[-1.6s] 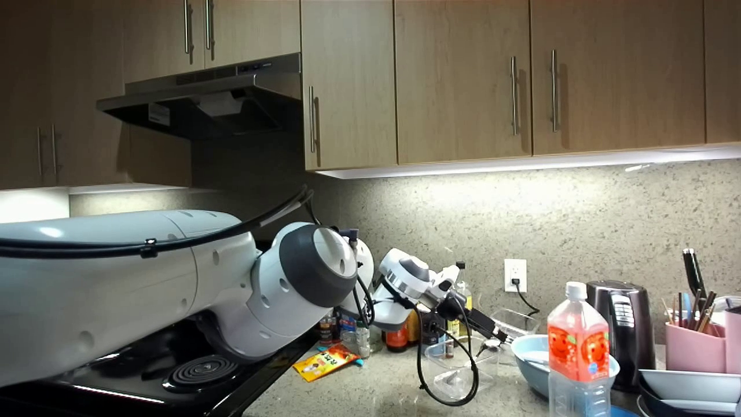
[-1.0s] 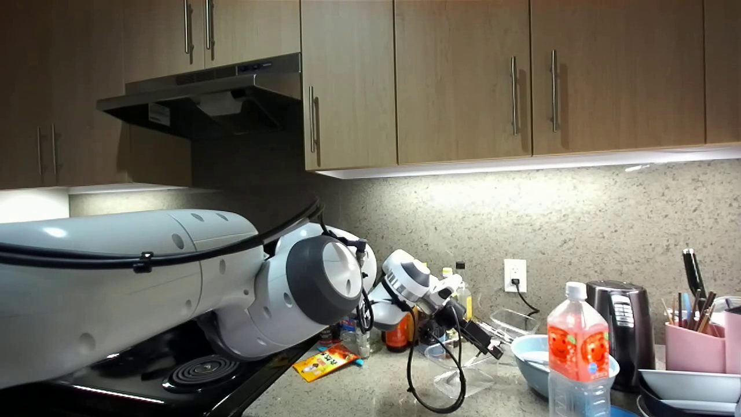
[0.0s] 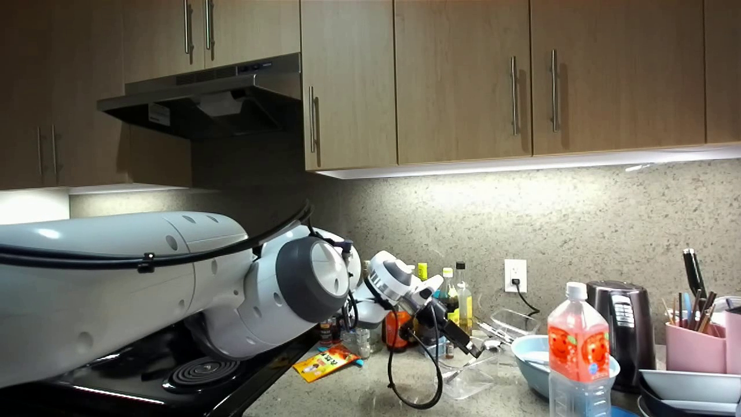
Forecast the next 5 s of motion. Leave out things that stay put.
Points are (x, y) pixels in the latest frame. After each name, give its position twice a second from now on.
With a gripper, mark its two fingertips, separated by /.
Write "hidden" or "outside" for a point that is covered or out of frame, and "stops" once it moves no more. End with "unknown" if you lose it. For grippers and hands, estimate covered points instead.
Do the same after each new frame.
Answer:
gripper: (479, 355)/(470, 351) (503, 377)/(494, 371) (481, 338)/(470, 332) (473, 343)/(463, 337) (481, 349)/(470, 342) (477, 344)/(465, 334) (471, 324)/(458, 312) (483, 314)/(475, 298) (487, 332)/(484, 315) (482, 353)/(481, 337) (483, 369)/(481, 354)

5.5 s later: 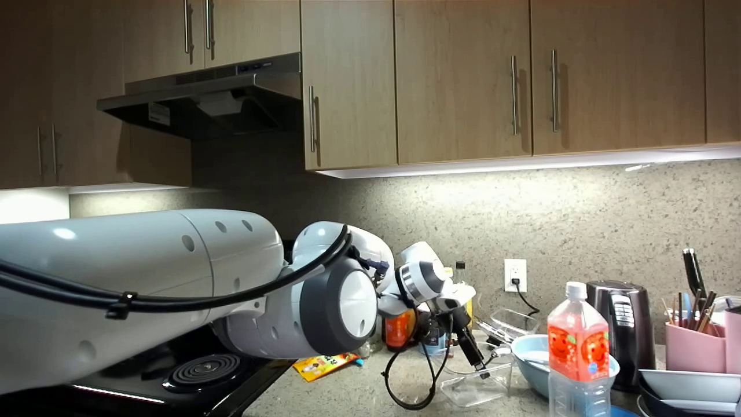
metal spoon: (479, 366) (481, 369) (480, 370) (478, 367) (476, 367) (477, 369) (477, 367) (477, 366) (476, 352) (472, 346) (471, 342)
gripper: (486, 377)/(482, 361) (485, 373)/(482, 365) (480, 368)/(480, 367) (482, 370)/(479, 365) (479, 377)/(473, 364) (482, 381)/(478, 367) (481, 375)/(480, 371) (481, 373)/(480, 371) (480, 358)/(480, 356) (476, 349)/(475, 347) (477, 349)/(476, 348)

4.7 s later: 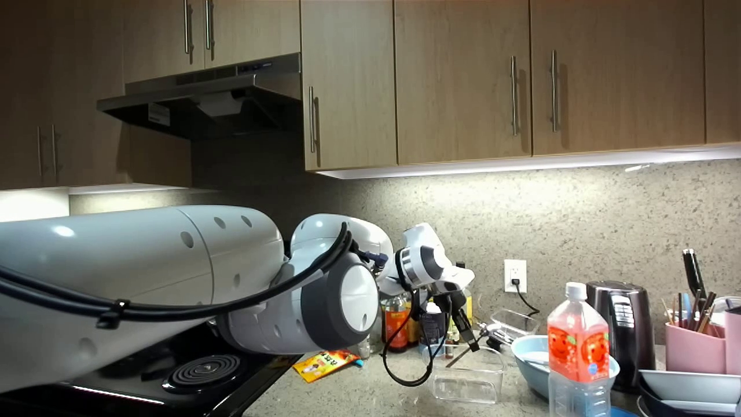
metal spoon: (471, 345) (471, 340) (468, 320) (465, 299) (463, 279) (470, 268) (476, 269) (482, 282) (488, 294) (495, 297) (514, 290)
gripper: (477, 349)/(476, 347) (477, 344)/(476, 343) (469, 298)/(468, 297) (470, 298)/(469, 296) (466, 280)/(464, 279) (477, 268)/(476, 267) (480, 269)/(478, 268) (491, 289)/(490, 288) (505, 297)/(503, 296) (496, 301)/(494, 300) (520, 284)/(518, 283)

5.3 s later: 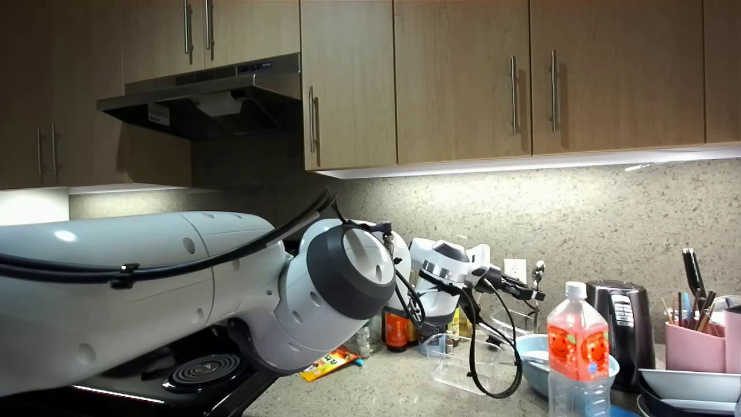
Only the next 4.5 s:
metal spoon: (537, 295) (535, 301) (532, 306) (530, 309) (532, 311) (536, 316) (541, 321) (544, 335) (547, 349) (549, 357)
gripper: (543, 297)/(542, 295) (549, 310)/(547, 309) (540, 313)/(539, 311) (536, 312)/(535, 311) (539, 314)/(538, 312) (545, 317)/(544, 315) (549, 319)/(546, 316) (550, 322)/(541, 311) (549, 323)/(536, 306) (549, 323)/(536, 306)

